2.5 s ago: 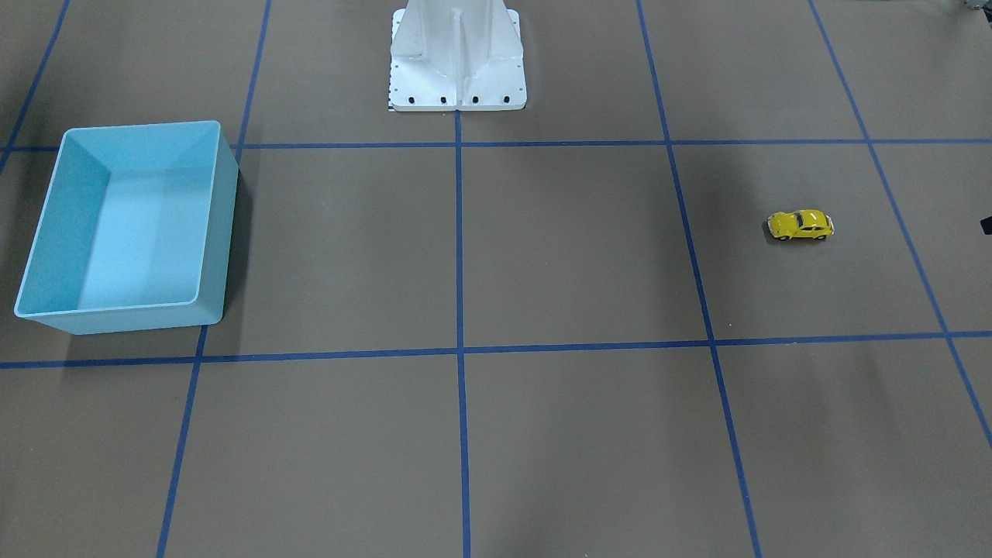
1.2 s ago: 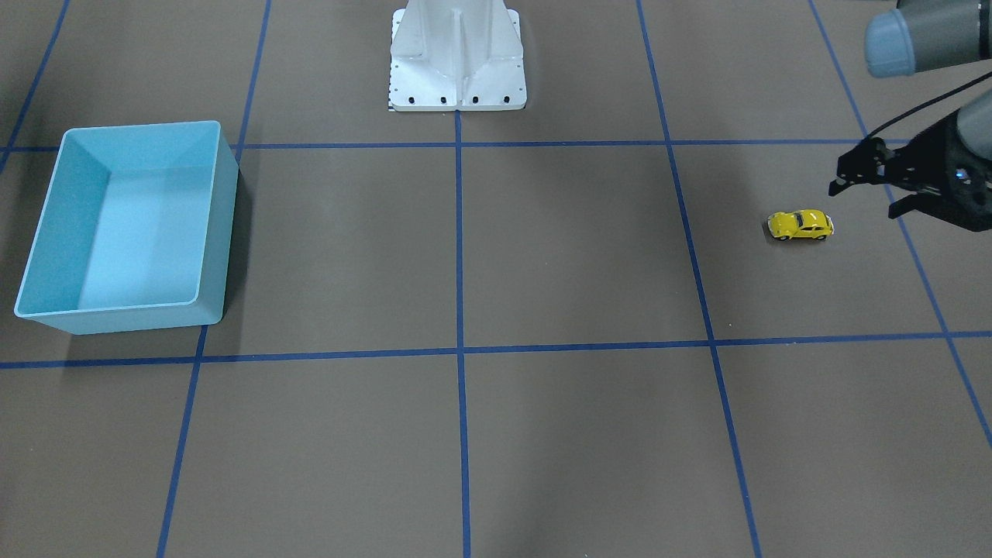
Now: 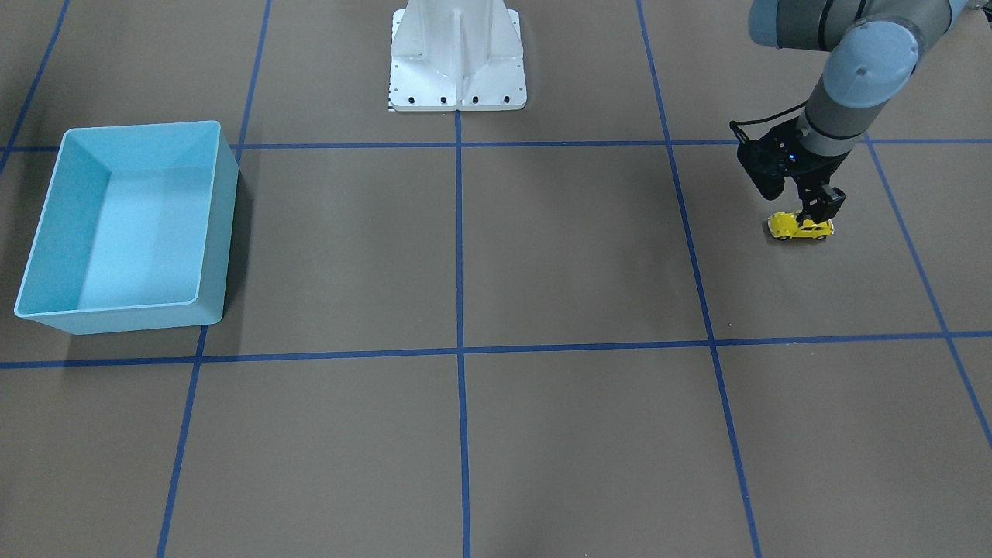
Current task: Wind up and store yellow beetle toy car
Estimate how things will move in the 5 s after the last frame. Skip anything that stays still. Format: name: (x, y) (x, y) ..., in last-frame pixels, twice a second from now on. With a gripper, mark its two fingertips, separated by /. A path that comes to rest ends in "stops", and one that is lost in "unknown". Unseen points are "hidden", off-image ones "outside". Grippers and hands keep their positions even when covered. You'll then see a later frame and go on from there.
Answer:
yellow beetle toy car: (800, 225) (800, 225) (800, 225) (800, 225) (800, 225) (800, 224) (801, 223) (802, 222) (794, 222) (761, 226) (738, 229)
robot's left gripper: (801, 217)/(772, 175) (794, 216)/(774, 174) (795, 220)/(781, 179) (800, 222)/(789, 182) (799, 226)/(789, 187) (802, 232)/(792, 193) (797, 238)/(787, 199) (796, 237)/(787, 202) (791, 232)/(785, 211) (749, 236)/(744, 214) (711, 244)/(704, 221)

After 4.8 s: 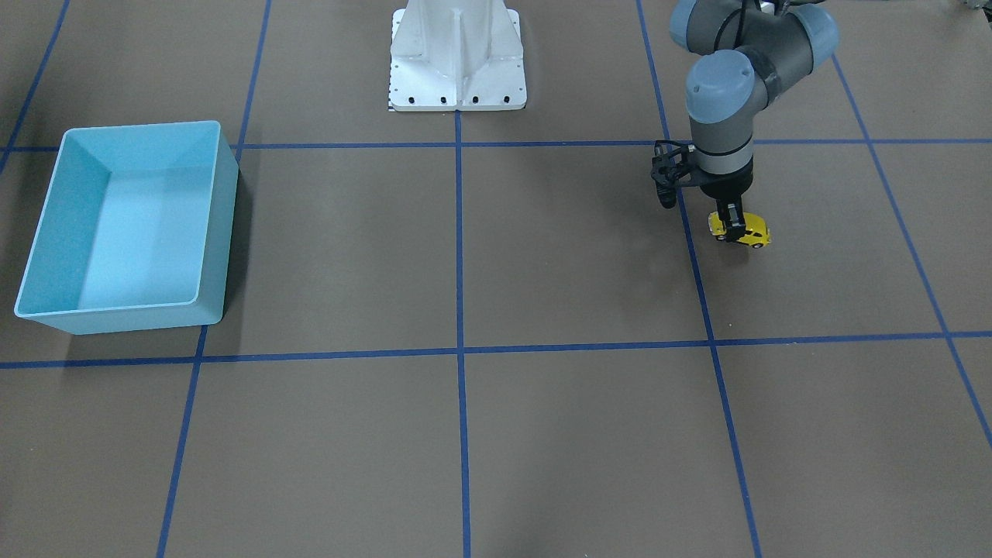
yellow beetle toy car: (739, 228) (736, 232) (733, 237) (731, 240) (736, 240) (746, 235) (756, 231) (763, 228) (771, 225) (779, 222) (787, 218)
robot's left gripper: (718, 240)/(711, 218) (712, 247)/(704, 224) (721, 250)/(713, 227) (727, 252)/(719, 229) (735, 251)/(727, 228) (744, 247)/(736, 225) (749, 244)/(740, 221) (758, 241)/(749, 219) (765, 236)/(756, 214) (773, 233)/(763, 211) (780, 229)/(771, 208)

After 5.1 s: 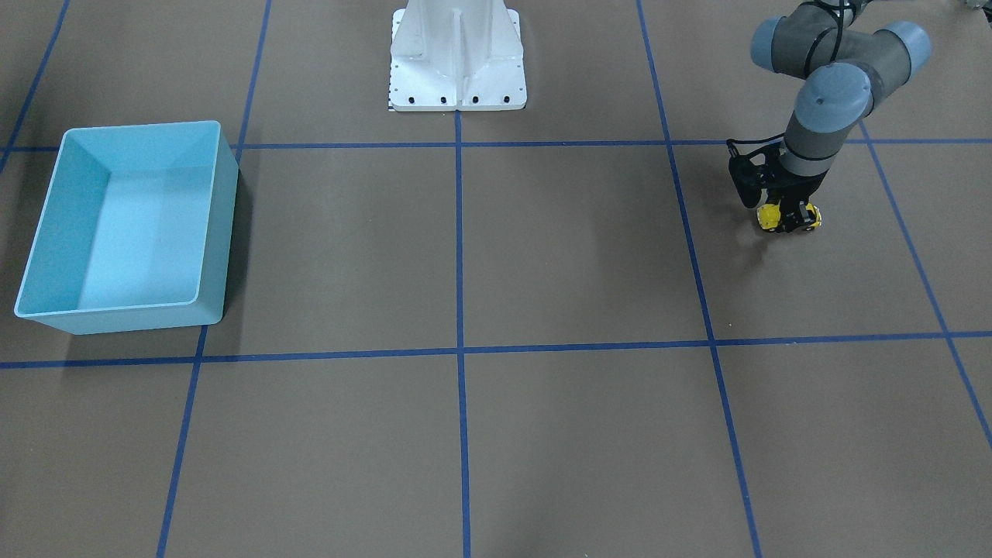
yellow beetle toy car: (789, 217) (793, 214) (797, 211) (801, 209) (803, 207) (802, 205) (677, 205) (475, 205) (318, 206) (301, 206) (284, 206)
robot's left gripper: (781, 229)/(772, 207) (786, 225)/(777, 204) (790, 223)/(781, 202) (794, 220)/(784, 199) (797, 217)/(787, 196) (800, 219)/(788, 194) (803, 223)/(785, 184) (807, 224)/(788, 185) (824, 228)/(802, 189) (850, 233)/(821, 194) (888, 242)/(840, 208)

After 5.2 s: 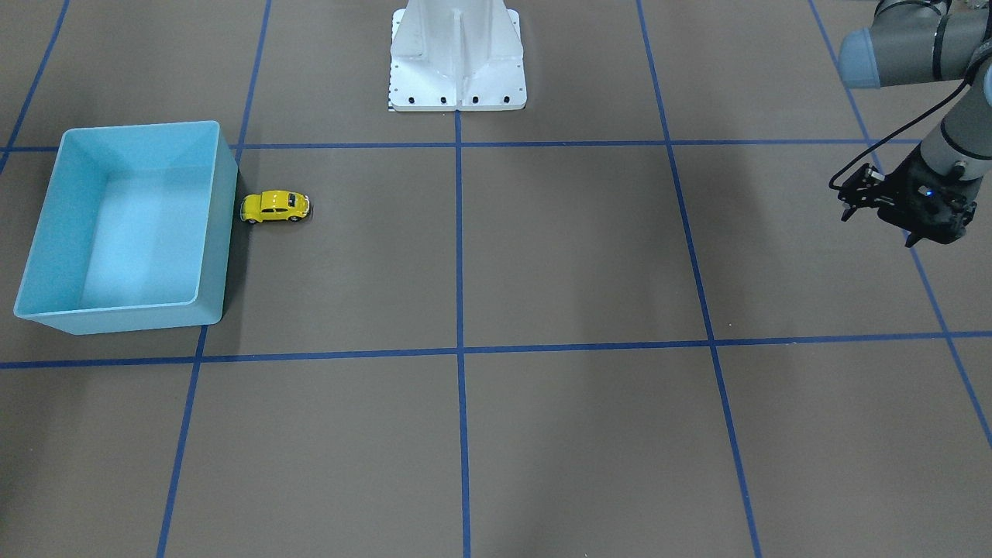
robot's left gripper: (903, 241)/(846, 216) (945, 225)/(886, 217) outside/(956, 210) outside/(977, 204) outside/(978, 204) outside/(978, 204) outside/(977, 204) outside/(977, 204) outside/(975, 195) stops
robot's right gripper: outside (75, 244)/(8, 281) (235, 203)/(193, 250) (300, 143)/(279, 185) (263, 166)/(259, 209) (260, 189)/(259, 232) (266, 189)/(264, 233) (264, 185)/(261, 230) (264, 186)/(261, 231) (265, 190)/(262, 229) (269, 195)/(267, 223)

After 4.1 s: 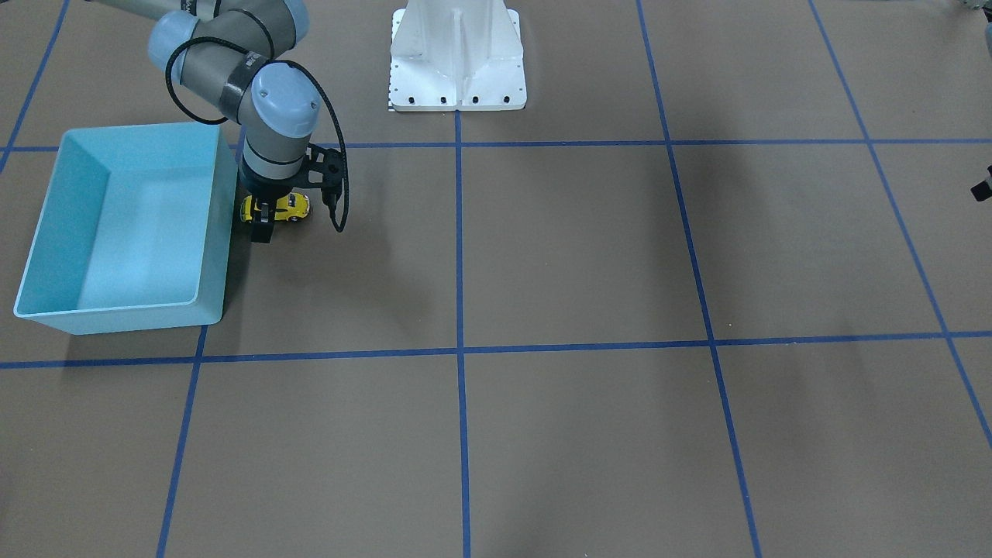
yellow beetle toy car: (276, 206) (278, 209) (280, 211) (281, 211) (281, 208) (259, 201) (231, 200) (193, 221) (167, 228) (171, 193) (174, 171)
robot's right gripper: (264, 186)/(261, 231) (266, 193)/(263, 226) (270, 195)/(268, 222) (272, 194)/(271, 217) (273, 191)/(272, 215) (270, 188)/(268, 210) (218, 177)/(215, 202) (144, 182)/(142, 208) (119, 178)/(114, 223) outside outside

